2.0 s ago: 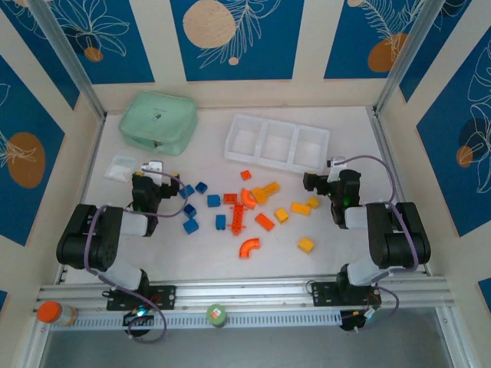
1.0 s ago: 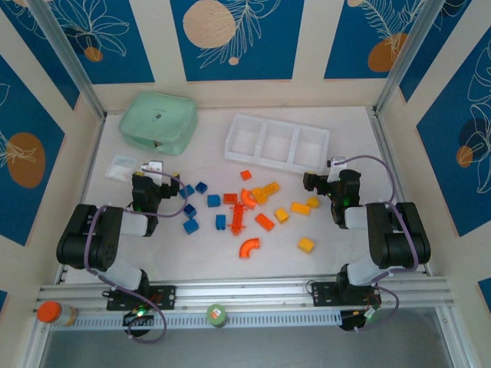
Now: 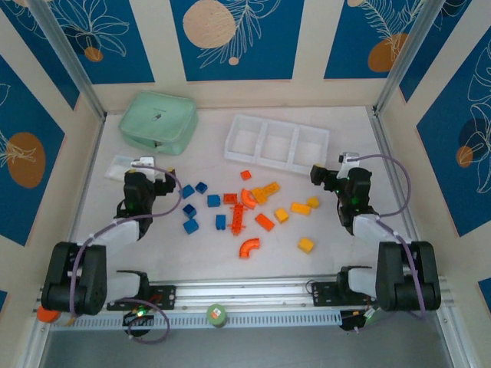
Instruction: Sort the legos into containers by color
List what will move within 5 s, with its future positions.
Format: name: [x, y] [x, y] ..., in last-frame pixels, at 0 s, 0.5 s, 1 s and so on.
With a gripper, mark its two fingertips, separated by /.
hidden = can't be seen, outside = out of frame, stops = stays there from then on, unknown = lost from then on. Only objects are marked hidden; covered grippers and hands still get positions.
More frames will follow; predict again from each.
yellow sloped lego: [259, 195] [259, 195] [259, 195] [259, 195] [259, 195] hidden hidden hidden hidden [245, 141] [246, 140]
robot's left gripper: [140, 171]/[167, 170] [139, 173]/[164, 165] [155, 193]/[176, 184] [191, 211]/[212, 207] [199, 212]/[221, 207] [199, 209]/[221, 205] [199, 209]/[222, 204] [199, 209]/[222, 204] [198, 202]/[221, 199] [185, 188]/[209, 183] [185, 186]/[209, 179]
robot's right gripper: [319, 166]/[344, 168] [332, 169]/[352, 183] [295, 181]/[318, 188] [266, 199]/[287, 196] [260, 205]/[277, 199] [259, 201]/[271, 196] [260, 202]/[270, 197] [262, 201]/[269, 198] [258, 189]/[264, 185] [244, 153]/[251, 151] [244, 150]/[257, 146]

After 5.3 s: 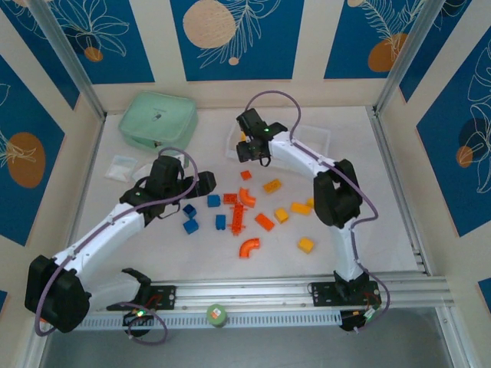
long yellow lego brick: [272, 186] hidden hidden [271, 187] [271, 187] hidden hidden hidden hidden [242, 145] [243, 147]
robot's left gripper: [186, 185]/[211, 179] [190, 194]/[213, 190] [201, 202]/[223, 200] [203, 203]/[225, 200] [203, 201]/[226, 198] [203, 202]/[226, 199] [202, 201]/[225, 198] [197, 194]/[221, 191] [185, 184]/[209, 178] [183, 181]/[206, 175] [182, 182]/[205, 177]
robot's right gripper: [246, 155]/[260, 151] [257, 177]/[277, 175] [259, 190]/[281, 192] [262, 184]/[283, 187] [262, 182]/[277, 184] [268, 187]/[278, 188] [268, 185]/[276, 185] [257, 168]/[265, 168] [244, 139]/[251, 139] [239, 131]/[253, 129] [249, 153]/[267, 151]

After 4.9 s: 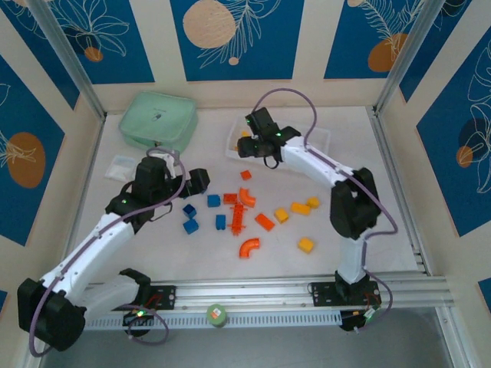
square yellow lego brick: [282, 215] [282, 215] [282, 216] [282, 217] [282, 218] [277, 198] hidden hidden [246, 140] stops
robot's left gripper: [182, 181]/[205, 175] [194, 201]/[216, 197] [203, 205]/[225, 201] [203, 204]/[225, 201] [204, 205]/[226, 201] [203, 199]/[226, 196] [191, 190]/[214, 186] [184, 185]/[207, 179] [184, 182]/[207, 177] [186, 185]/[208, 179] [200, 200]/[221, 196]
robot's right gripper: [246, 149]/[262, 146] [269, 193]/[288, 192] [270, 204]/[288, 204] [271, 211]/[285, 210] [278, 213]/[286, 213] [277, 198]/[285, 197] [259, 157]/[267, 157] [251, 136]/[259, 135] [244, 128]/[259, 127] [256, 143]/[275, 141] [278, 188]/[297, 189]

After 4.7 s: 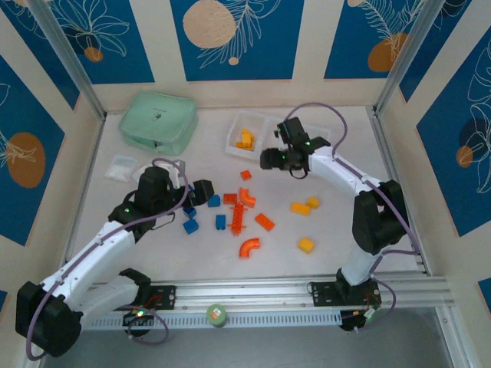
long yellow lego brick: [301, 209] [301, 209] [301, 209] [297, 213] [293, 215] [291, 209] [275, 175] hidden [248, 129] stops
rounded yellow lego: [313, 202] [313, 202] [315, 209] [317, 212] stops
robot's left gripper: [191, 191]/[212, 187] [204, 202]/[225, 198] [209, 204]/[230, 200] [208, 203]/[230, 199] [209, 204]/[230, 200] [209, 204]/[231, 200] [204, 191]/[227, 189] [190, 184]/[213, 177] [190, 181]/[213, 174] [194, 180]/[216, 174] [205, 193]/[226, 189]
robot's right gripper: [267, 162]/[286, 162] [279, 188]/[298, 189] [283, 199]/[304, 200] [282, 214]/[302, 214] [288, 215]/[299, 215] [290, 215]/[298, 215] [275, 179]/[282, 178] [249, 140]/[256, 139] [242, 123]/[256, 122] [243, 127]/[261, 125] [280, 167]/[301, 168]

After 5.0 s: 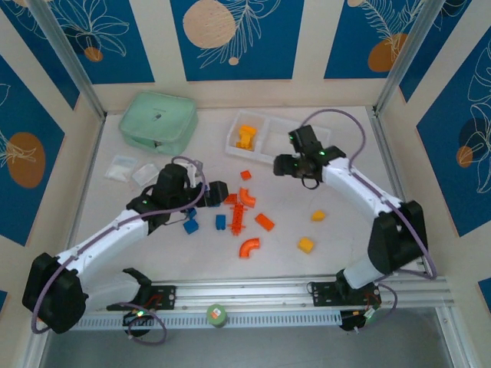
rounded yellow lego: [318, 215] [318, 215] [318, 215] [314, 215] [311, 215] [307, 215] [274, 167] hidden [251, 130] stops
robot's left gripper: [205, 193]/[226, 189] [222, 202]/[243, 200] [223, 202]/[245, 199] [223, 202]/[245, 200] [222, 201]/[244, 199] [220, 202]/[242, 200] [204, 192]/[227, 189] [193, 184]/[216, 179] [191, 183]/[214, 178] [196, 192]/[218, 188] [211, 210]/[232, 208]
robot's right gripper: [281, 168]/[302, 169] [312, 192]/[333, 201] [310, 198]/[331, 208] [305, 206]/[322, 214] [309, 210]/[322, 215] [306, 210]/[314, 213] [273, 163]/[281, 164] [249, 125]/[257, 126] [247, 122]/[263, 124] [269, 160]/[289, 162] [290, 215]/[311, 220]

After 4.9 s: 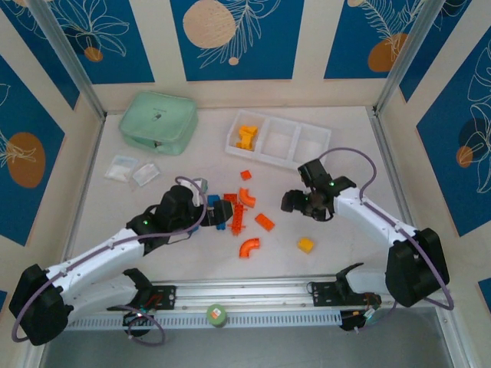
square yellow lego brick: [306, 245] [306, 245] [301, 247] [296, 248] hidden hidden hidden [242, 131] stops
robot's left gripper: [210, 209]/[231, 207] [211, 208]/[233, 205] [211, 208]/[232, 205] [211, 208]/[232, 205] [207, 203]/[230, 202] [196, 189]/[219, 184] [190, 180]/[213, 174] [193, 182]/[216, 177] [205, 201]/[228, 198] [211, 209]/[234, 207] [207, 206]/[230, 204]
robot's right gripper: [288, 207]/[310, 212] [292, 230]/[314, 236] [286, 243]/[304, 246] [292, 248]/[301, 249] [281, 217]/[289, 217] [253, 158]/[260, 158] [244, 120]/[255, 120] [246, 132]/[261, 131] [264, 186]/[282, 184] [265, 208]/[284, 205] [257, 212]/[276, 209]

